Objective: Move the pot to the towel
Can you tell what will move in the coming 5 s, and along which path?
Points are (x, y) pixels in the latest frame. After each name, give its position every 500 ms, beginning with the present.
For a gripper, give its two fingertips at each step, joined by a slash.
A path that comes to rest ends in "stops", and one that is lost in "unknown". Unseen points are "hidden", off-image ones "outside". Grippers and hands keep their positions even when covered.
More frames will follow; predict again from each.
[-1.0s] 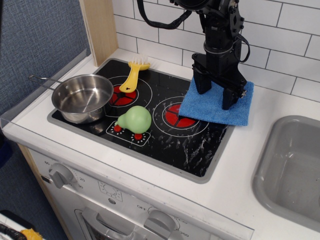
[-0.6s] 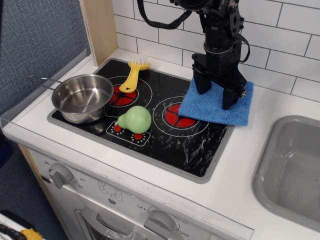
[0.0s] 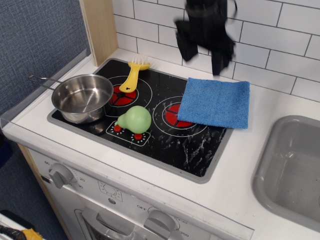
small steel pot: (82, 98) (82, 98) (82, 98) (82, 98) (83, 97) (161, 61) (223, 83) (219, 89) (211, 97) stops
green toy pear: (135, 119) (135, 119) (135, 119) (136, 118) (129, 129) (117, 129) (132, 136) (124, 136) (114, 136) (120, 137) (125, 137)
black robot gripper: (187, 60)/(217, 75) (165, 48)/(196, 63) (82, 97)/(111, 108) (92, 103)/(113, 114) (104, 103)/(113, 112) (184, 73)/(191, 80) (246, 99)/(253, 106) (239, 105)/(248, 113) (226, 111)/(242, 122) (212, 101)/(236, 116) (197, 91)/(231, 109)

